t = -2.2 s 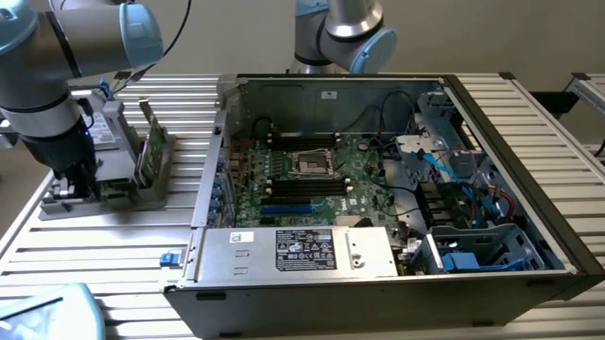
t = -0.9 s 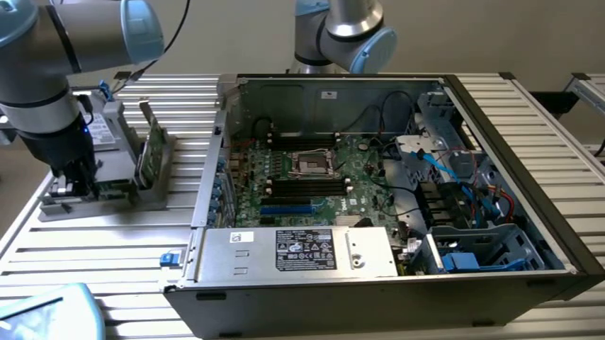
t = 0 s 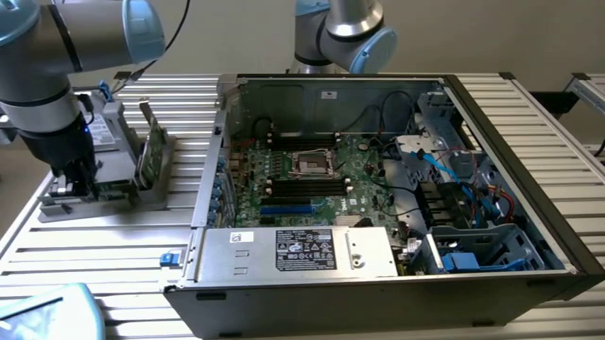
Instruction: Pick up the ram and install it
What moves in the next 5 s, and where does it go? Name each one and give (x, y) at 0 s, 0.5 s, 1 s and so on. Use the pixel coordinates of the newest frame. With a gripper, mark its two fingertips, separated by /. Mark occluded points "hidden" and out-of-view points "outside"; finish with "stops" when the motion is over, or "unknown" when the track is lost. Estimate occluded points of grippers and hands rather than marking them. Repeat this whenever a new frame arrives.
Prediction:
green RAM stick: (81, 197) (81, 197) (81, 196) (81, 195) (81, 195) (80, 194) (79, 192) (77, 188) (75, 184) (72, 176) (69, 167)
gripper: (92, 196)/(91, 198) (92, 196)/(92, 198) (93, 195)/(92, 196) (93, 194)/(93, 196) (93, 193)/(92, 195) (92, 192)/(91, 194) (90, 191)/(90, 192) (87, 186)/(86, 188) (85, 181)/(85, 183) (84, 174)/(83, 176) (80, 165)/(80, 166)

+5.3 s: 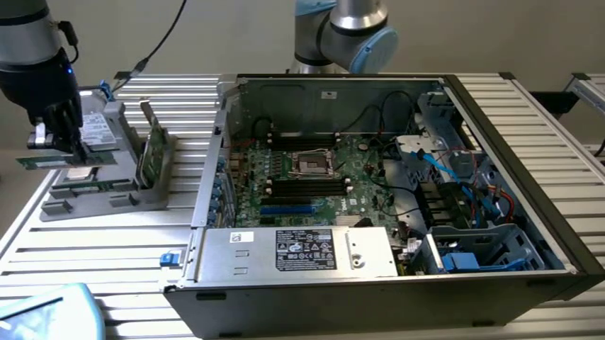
green RAM stick: (67, 161) (65, 150) (66, 139) (74, 127) (83, 114) (92, 101) (104, 93) (119, 91) (140, 91) (158, 90) (172, 90)
gripper: (80, 158)/(79, 160) (79, 147)/(79, 149) (80, 136)/(79, 138) (88, 126)/(88, 128) (98, 114)/(98, 115) (107, 100)/(106, 102) (119, 89)/(119, 91) (136, 87)/(136, 89) (154, 87)/(154, 89) (172, 87)/(171, 89) (189, 88)/(189, 89)

